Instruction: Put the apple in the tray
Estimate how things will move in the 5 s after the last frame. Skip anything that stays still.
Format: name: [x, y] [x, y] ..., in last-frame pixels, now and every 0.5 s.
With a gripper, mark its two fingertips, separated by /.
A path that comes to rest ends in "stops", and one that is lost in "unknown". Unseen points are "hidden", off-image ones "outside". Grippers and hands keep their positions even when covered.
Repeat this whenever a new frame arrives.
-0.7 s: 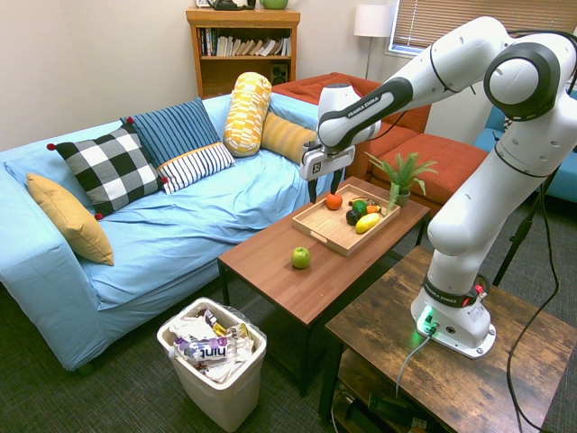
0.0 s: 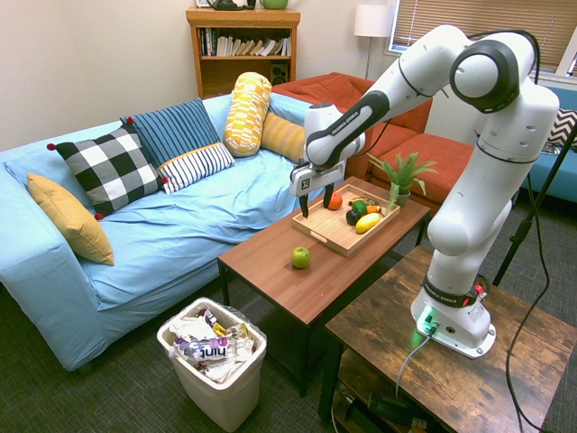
green apple: [301, 258] [301, 258] [301, 258] [301, 258] [301, 258] [299, 250] [313, 232] [329, 214] [332, 214] [331, 219] [330, 224]
robot gripper: [306, 217]/[325, 207] [301, 234]/[320, 224] [295, 251]/[315, 241] [292, 263]/[311, 253] [291, 266]/[310, 257] [290, 257]/[307, 249] [305, 238]/[322, 232] [321, 219]/[338, 215] [324, 219]/[341, 215] [322, 224]/[341, 220] [321, 229]/[340, 226]

